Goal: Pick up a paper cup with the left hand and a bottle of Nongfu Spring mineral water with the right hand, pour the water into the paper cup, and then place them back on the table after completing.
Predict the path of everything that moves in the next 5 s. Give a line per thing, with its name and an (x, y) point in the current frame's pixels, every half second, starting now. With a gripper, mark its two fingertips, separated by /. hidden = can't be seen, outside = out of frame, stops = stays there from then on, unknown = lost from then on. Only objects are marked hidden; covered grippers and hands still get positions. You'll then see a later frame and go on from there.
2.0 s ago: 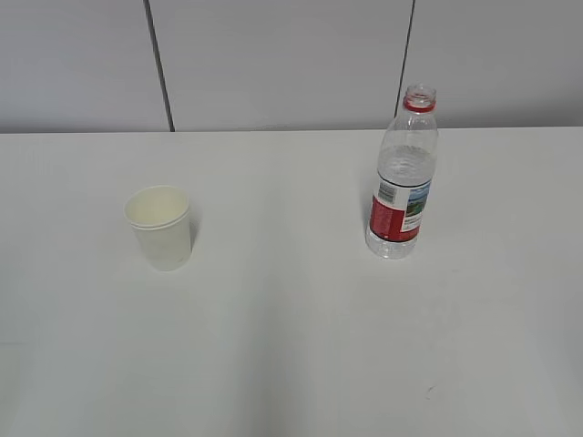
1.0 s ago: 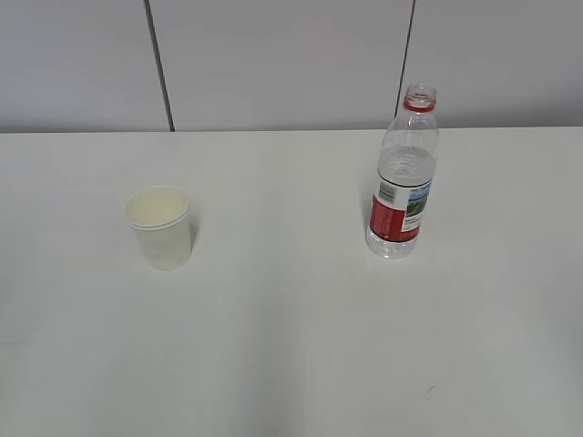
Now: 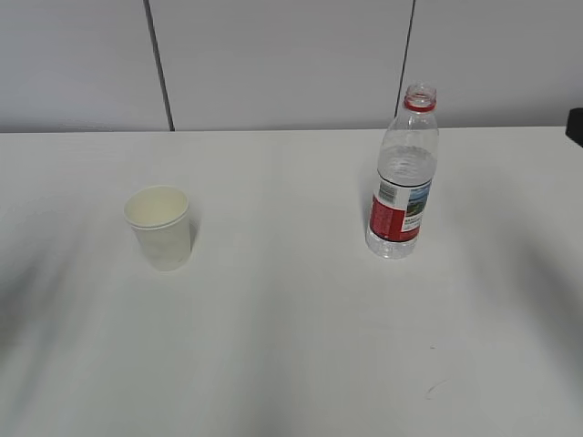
robot's left gripper: outside (31, 211)/(53, 215) (76, 269)/(110, 281) (111, 245)/(147, 261) (156, 226)/(191, 241) (165, 226)/(191, 237) stops
robot's right gripper: (577, 120)/outside (533, 119)/outside (534, 88)/outside (534, 80)/outside (536, 67)/outside (536, 67)/outside (526, 81)/outside (477, 128)/(531, 117) (437, 166)/(486, 156) (410, 190)/(452, 182) (390, 191)/(429, 184)

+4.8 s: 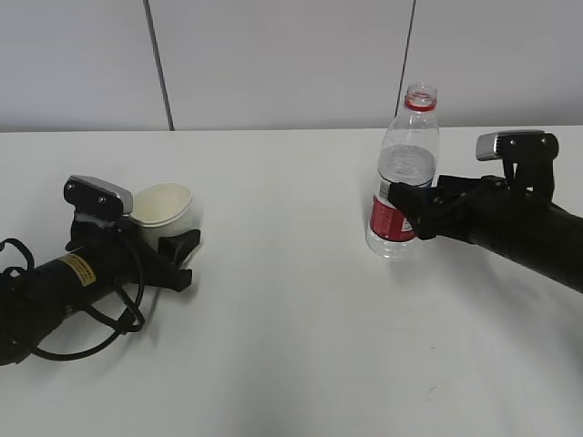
white paper cup: (164, 225) (164, 225) (164, 225) (164, 225) (164, 225) (164, 225) (164, 225) (181, 234) (224, 242) (247, 246) (267, 239)
clear water bottle with red label: (404, 178) (396, 169) (390, 164) (388, 165) (387, 163) (388, 159) (390, 158) (388, 158) (389, 159) (386, 157) (380, 153)
robot's left gripper: (169, 226)/(193, 237) (169, 226)/(192, 237) (169, 226)/(192, 237) (169, 226)/(192, 237) (169, 226)/(192, 237) (169, 226)/(192, 237) (169, 227)/(192, 237) (188, 235)/(209, 248) (232, 241)/(252, 258) (252, 251)/(272, 269) (276, 236)/(296, 253)
robot's right gripper: (396, 194)/(436, 187) (378, 186)/(415, 178) (365, 183)/(398, 174) (365, 194)/(400, 184) (361, 180)/(396, 169) (364, 177)/(392, 168) (367, 175)/(391, 168) (368, 178)/(390, 169) (370, 180)/(392, 168) (368, 186)/(389, 169) (362, 176)/(379, 153)

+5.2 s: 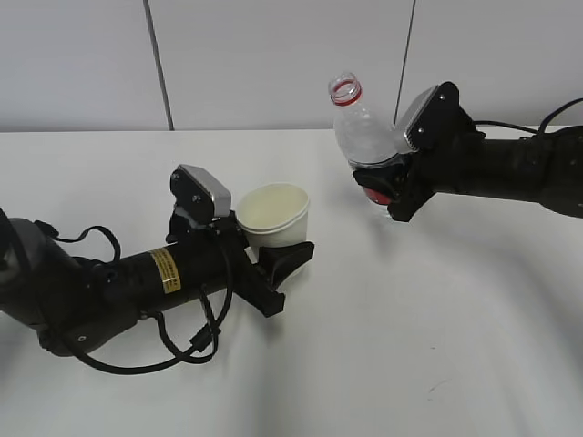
white paper cup: (275, 231) (293, 222) (293, 224) (292, 224) (297, 225) (303, 227) (308, 229) (310, 229) stops
robot's left gripper: (288, 231)/(308, 249) (304, 222)/(324, 240) (303, 224)/(323, 242) (303, 224)/(323, 243) (303, 224)/(323, 243) (314, 227)/(334, 247) (319, 229)/(339, 249) stops
robot's right gripper: (362, 173)/(377, 148) (363, 161)/(375, 131) (365, 162)/(374, 130) (366, 163)/(372, 130) (367, 159)/(372, 125) (368, 157)/(372, 124) (369, 156)/(372, 122) (377, 150)/(377, 117) (377, 149)/(377, 116) (379, 145)/(378, 112) (379, 144)/(378, 111)

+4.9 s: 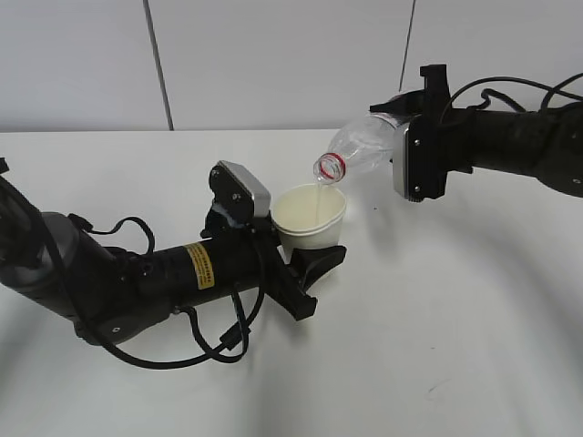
white paper cup: (311, 233) (311, 234) (310, 235) (310, 235) (310, 236) (310, 236) (308, 234) (306, 232) (304, 230) (300, 228) (282, 221)
clear water bottle with red label: (376, 139) (376, 139) (377, 138) (377, 138) (377, 138) (377, 138) (378, 135) (379, 130) (380, 125) (383, 109) (390, 102)
robot's left gripper: (318, 233)/(338, 253) (317, 234)/(338, 254) (317, 235)/(337, 254) (317, 235)/(337, 255) (317, 235)/(337, 255) (317, 236)/(337, 256) (317, 236)/(337, 256) (313, 232)/(334, 251) (311, 230)/(332, 248) (309, 228)/(330, 246) (287, 221)/(308, 237)
robot's right gripper: (379, 144)/(378, 111) (380, 143)/(378, 111) (381, 140)/(379, 108) (382, 140)/(379, 108) (382, 139)/(379, 107) (382, 139)/(379, 107) (382, 138)/(379, 106) (380, 139)/(380, 106) (376, 142)/(384, 110) (373, 133)/(393, 110) (374, 126)/(397, 111)

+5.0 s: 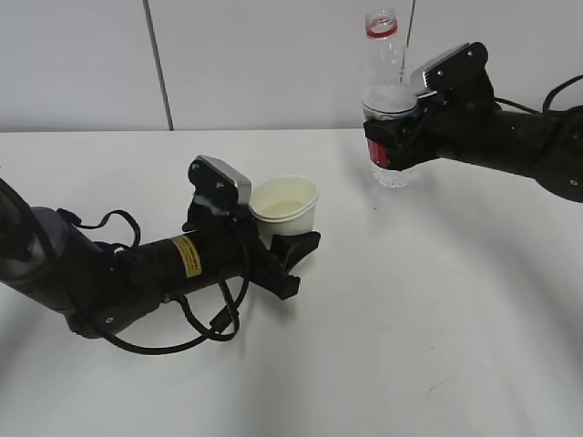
white paper cup: (285, 222) (243, 205) (217, 201) (190, 198) (164, 195) stops
clear water bottle with red label: (389, 103) (403, 91) (401, 97) (399, 103) (396, 109) (396, 109) (396, 109) (396, 109) (390, 132) (385, 143) (385, 143)
robot's left gripper: (291, 223)/(312, 239) (249, 205)/(270, 217) (218, 194)/(239, 204) (176, 181)/(199, 188) (171, 198)/(193, 204) (167, 197)/(193, 203) (163, 201)/(194, 209) (138, 205)/(172, 214) (120, 207)/(156, 215) (118, 197)/(154, 206) (118, 197)/(154, 206)
robot's right gripper: (373, 128)/(395, 112) (383, 108)/(408, 99) (377, 123)/(401, 116) (375, 127)/(399, 120) (375, 127)/(399, 120) (375, 127)/(399, 120) (375, 127)/(399, 120) (375, 127)/(399, 120) (369, 148)/(391, 141) (364, 161)/(386, 154) (364, 160)/(386, 153)

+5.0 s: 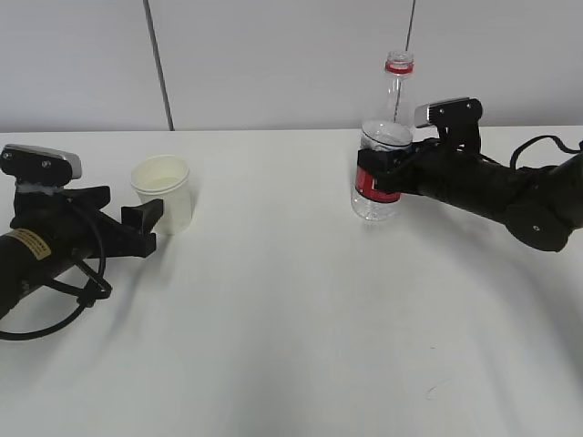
robot's right gripper: (364, 160)/(387, 153) (357, 167)/(385, 156) (358, 174)/(390, 161) (362, 174)/(395, 161) (356, 183)/(386, 172) (363, 183)/(394, 175) (361, 187)/(394, 177) (367, 184)/(402, 173) (375, 201)/(408, 191) (384, 209)/(415, 201) (391, 190)/(424, 184)

